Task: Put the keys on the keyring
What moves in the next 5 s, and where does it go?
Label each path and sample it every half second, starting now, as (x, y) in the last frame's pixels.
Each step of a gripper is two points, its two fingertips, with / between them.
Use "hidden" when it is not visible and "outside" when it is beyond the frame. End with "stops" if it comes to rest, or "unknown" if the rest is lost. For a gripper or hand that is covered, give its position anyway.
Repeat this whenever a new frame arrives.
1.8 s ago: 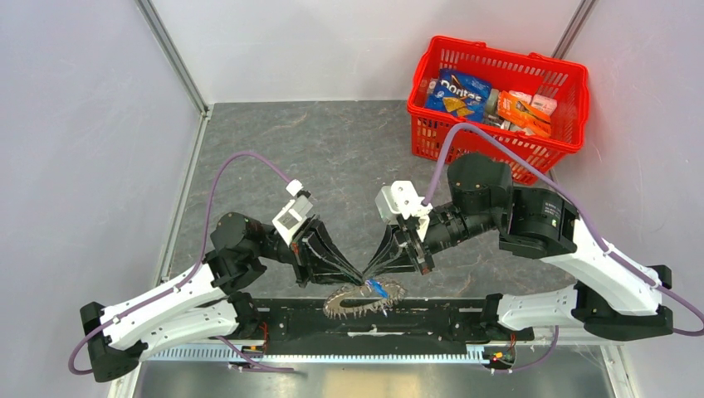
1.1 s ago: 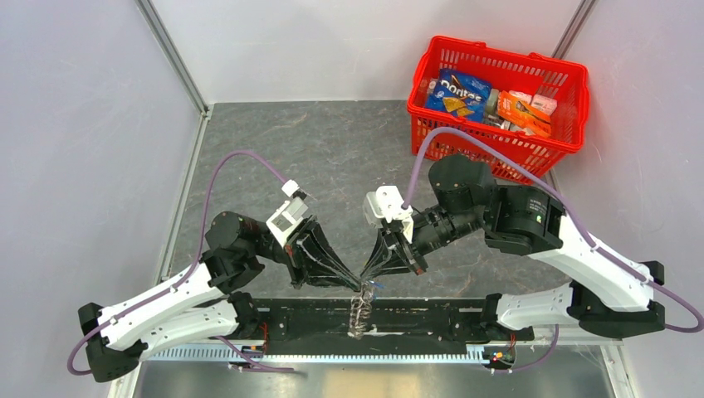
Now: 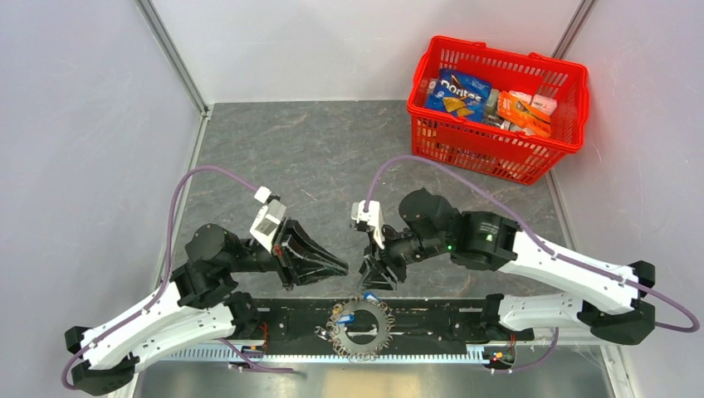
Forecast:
large metal keyring disc: (361, 327) (361, 327) (361, 327) (361, 327) (361, 327) (361, 327) (364, 319) (364, 272) (369, 264) stops
key with blue tag: (343, 320) (343, 320) (343, 320) (343, 320) (343, 320) (343, 320) (350, 311) (351, 266) stops
robot's left gripper: (349, 267)/(349, 268) (315, 233)/(315, 235) (308, 227)/(309, 229) stops
robot's right gripper: (358, 287)/(360, 273) (342, 295)/(351, 283) (338, 304)/(352, 294) (337, 307)/(347, 299) (334, 310)/(341, 303) (336, 310)/(336, 309) (345, 292)/(345, 292) (367, 241)/(367, 241) (371, 234)/(375, 232) (358, 233)/(367, 229) (350, 251)/(360, 247)

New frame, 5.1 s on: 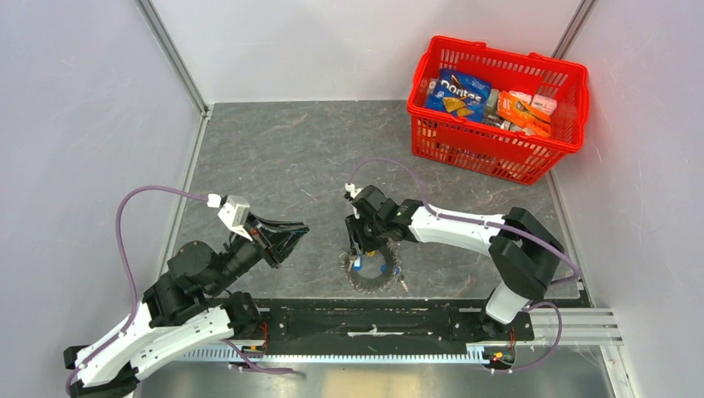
key with blue tag: (355, 263) (355, 264) (355, 261) (378, 247) (426, 263) stops
robot's left gripper: (306, 223)/(308, 225) (306, 223)/(308, 225) (306, 223)/(308, 225) (306, 223)/(309, 225) (310, 223)/(312, 225) (315, 226)/(321, 230) (310, 222)/(325, 229) (307, 221)/(328, 230) (301, 219)/(321, 228) stops
robot's right gripper: (352, 254)/(362, 250) (354, 261)/(364, 257) (359, 255)/(359, 255) (383, 237)/(383, 237) (431, 257)/(431, 257) (426, 258)/(437, 259) (389, 228)/(403, 228) (357, 238)/(371, 237) (352, 240)/(365, 237) (357, 237)/(368, 236) (363, 235)/(370, 234)

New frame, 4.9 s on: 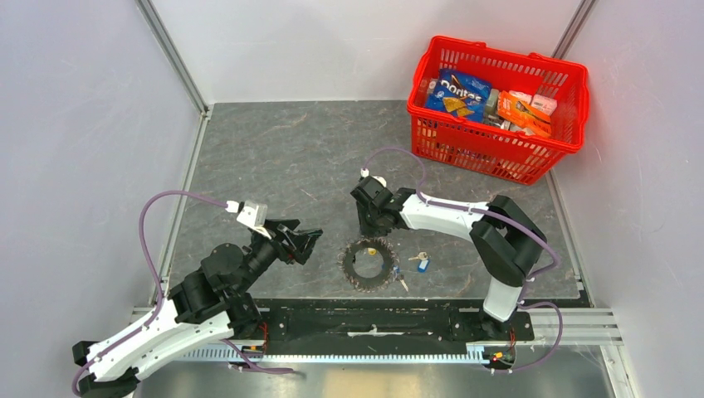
large metal keyring disc: (370, 264) (370, 264) (370, 264) (370, 264) (370, 264) (370, 264) (369, 263) (369, 262) (370, 260) (375, 251) (374, 250)
robot's left gripper: (301, 220)/(321, 228) (301, 220)/(321, 228) (301, 220)/(321, 228) (301, 220)/(321, 228) (303, 220)/(323, 227) (303, 219)/(323, 227) (303, 220)/(324, 228) (304, 220)/(324, 228) (304, 221)/(325, 228) (305, 222)/(324, 230) (321, 221)/(335, 239)
robot's right gripper: (362, 235)/(370, 235) (366, 235)/(369, 235) (369, 233)/(369, 233) (374, 228)/(374, 228) (371, 229)/(378, 230) (365, 232)/(374, 233) (365, 235)/(373, 236) (369, 233)/(371, 233) (373, 232)/(373, 232) (381, 225)/(381, 225) (373, 218)/(373, 218)

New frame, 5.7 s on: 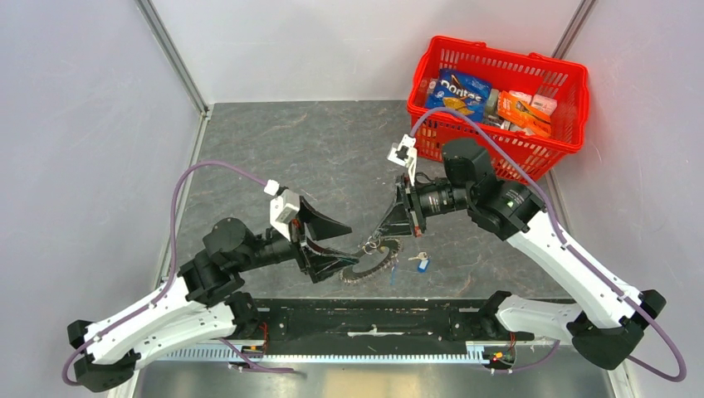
large metal keyring disc: (371, 261) (373, 270) (375, 273) (378, 276) (380, 279) (379, 278) (379, 277) (379, 277) (371, 288) (362, 296) (360, 290)
robot's left gripper: (353, 230)/(360, 256) (369, 236)/(370, 265) (374, 248)/(370, 276) (371, 256)/(365, 280) (375, 262)/(369, 279) (377, 266)/(373, 276) (372, 273)/(372, 273) (372, 273)/(372, 273) (368, 272)/(368, 272) (367, 272)/(367, 272) (359, 269)/(359, 269)
robot's right gripper: (373, 234)/(373, 234) (376, 244)/(376, 244) (377, 245)/(377, 245) (381, 248)/(381, 248) (382, 248)/(382, 248) (382, 248)/(382, 248) (383, 247)/(383, 247) (385, 247)/(385, 247) (388, 248)/(388, 248) (389, 246)/(390, 231) (390, 220)/(401, 209)

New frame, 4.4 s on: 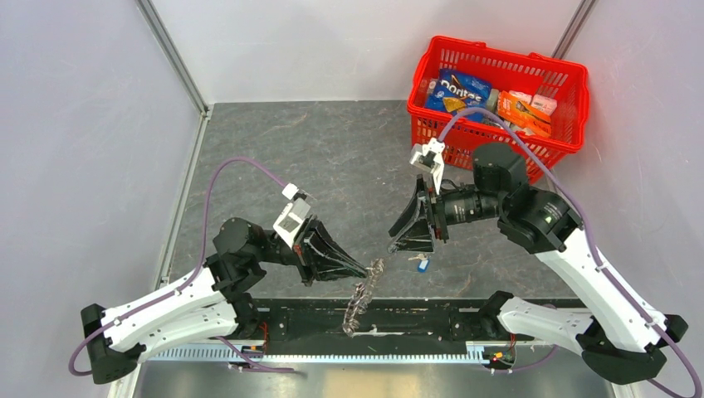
large metal keyring disc: (362, 297) (363, 286) (353, 292) (349, 291) (347, 298) (347, 306) (350, 304) (350, 298) (350, 292) (358, 281) (364, 267)
key with blue tag: (421, 263) (421, 263) (421, 263) (421, 263) (421, 263) (422, 263) (425, 262) (411, 250) (397, 238) (393, 243) (393, 243)
robot's left gripper: (367, 272)/(367, 272) (360, 269)/(360, 269) (351, 272)/(351, 272) (349, 277)/(349, 277) (344, 280)/(344, 280) (342, 282)/(342, 282) (344, 282)/(344, 282) (342, 282)/(342, 282) (348, 274)/(348, 274) (359, 264)/(359, 264) (365, 244)/(365, 244)
robot's right gripper: (388, 248)/(389, 233) (390, 222)/(399, 210) (410, 245)/(426, 244) (419, 248)/(434, 252) (418, 248)/(432, 253) (420, 252)/(429, 256) (428, 254)/(428, 254) (425, 227)/(425, 227) (401, 223)/(401, 223) (408, 248)/(408, 248) (399, 240)/(399, 240)

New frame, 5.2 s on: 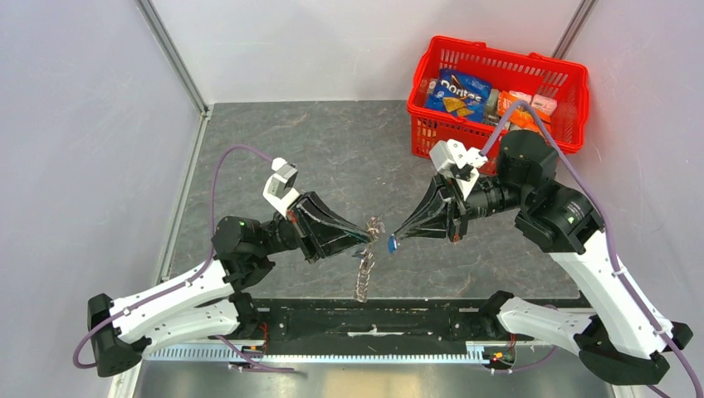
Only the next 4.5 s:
key with blue tag: (393, 243) (389, 240) (379, 236) (378, 237) (378, 239) (379, 239) (381, 239) (384, 242) (380, 237) (376, 239)
robot's right gripper: (395, 234)/(395, 234) (391, 231)/(391, 231) (382, 226)/(382, 226) (380, 225)/(380, 225) (379, 231)/(379, 231) (381, 229)/(381, 229) (383, 228)/(383, 228) (386, 232)/(386, 232) (380, 227)/(380, 227) (379, 228)/(379, 228)

